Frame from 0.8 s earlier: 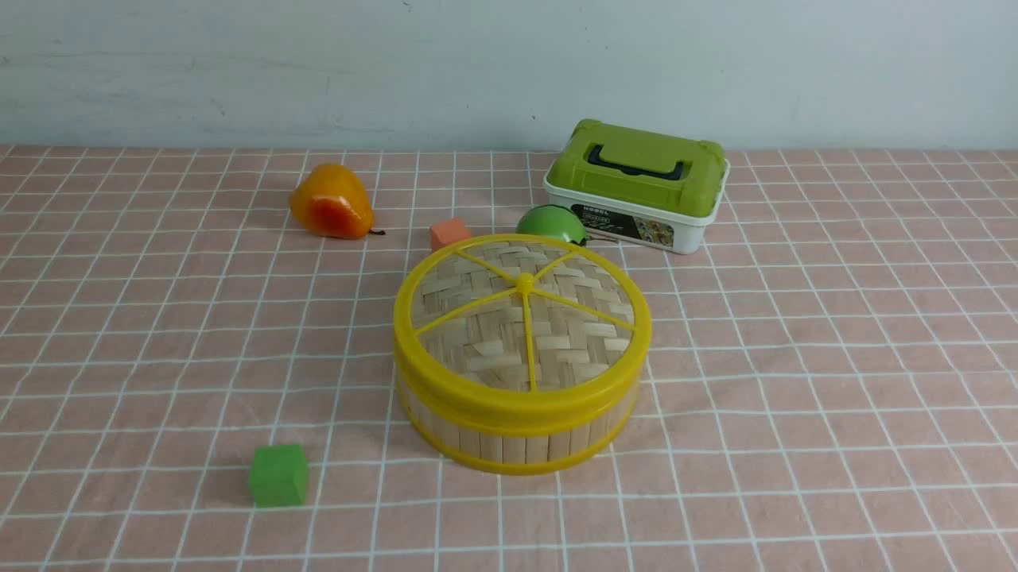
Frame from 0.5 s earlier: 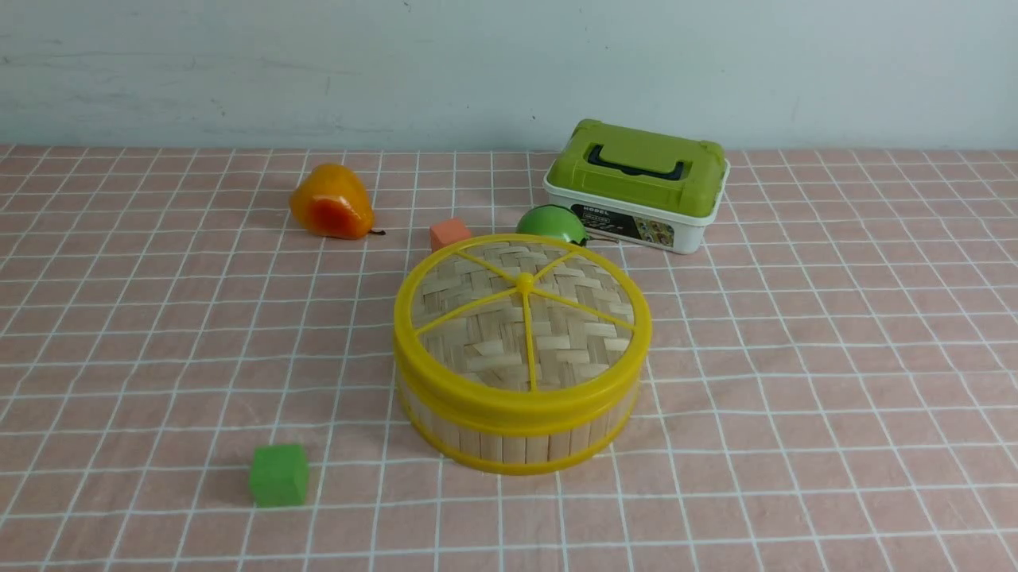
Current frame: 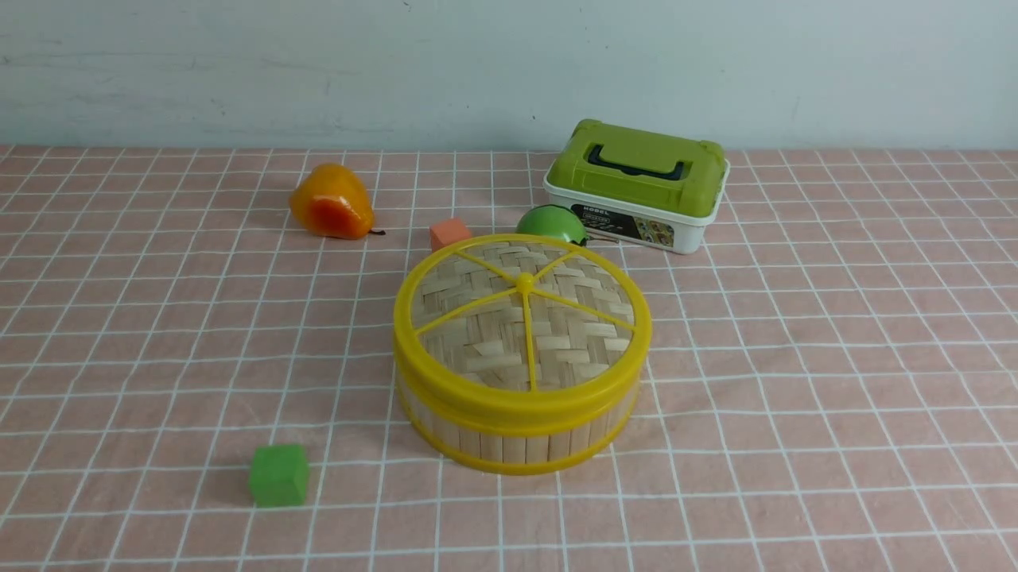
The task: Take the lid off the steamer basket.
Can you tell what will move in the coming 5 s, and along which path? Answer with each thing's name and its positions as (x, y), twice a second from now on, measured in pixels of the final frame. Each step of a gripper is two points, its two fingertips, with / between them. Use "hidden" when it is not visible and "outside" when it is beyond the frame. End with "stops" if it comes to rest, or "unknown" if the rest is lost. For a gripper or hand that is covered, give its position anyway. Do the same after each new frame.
yellow-rimmed woven steamer lid: (523, 329) (523, 329) (523, 329) (523, 329) (523, 329) (523, 329) (523, 329) (523, 329) (523, 329) (542, 290) (566, 242)
robot's right gripper: outside outside outside outside outside outside (794, 249)/(796, 247) (525, 251)/(564, 232) (504, 304)/(544, 286) (505, 291)/(535, 280) (538, 236)/(549, 232)

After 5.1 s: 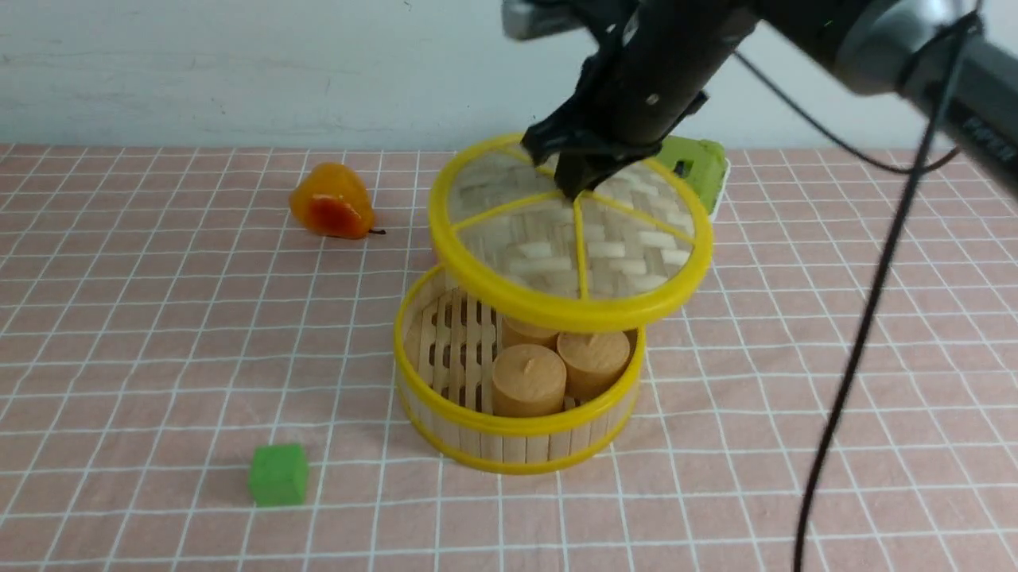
yellow-rimmed woven steamer lid: (571, 232) (846, 291) (816, 364) (805, 378) stops
robot's right gripper: (575, 176)/(586, 173) (829, 225)/(841, 222) (815, 324)/(826, 322) (791, 337)/(829, 332) (983, 193)/(992, 192) outside outside outside outside stops

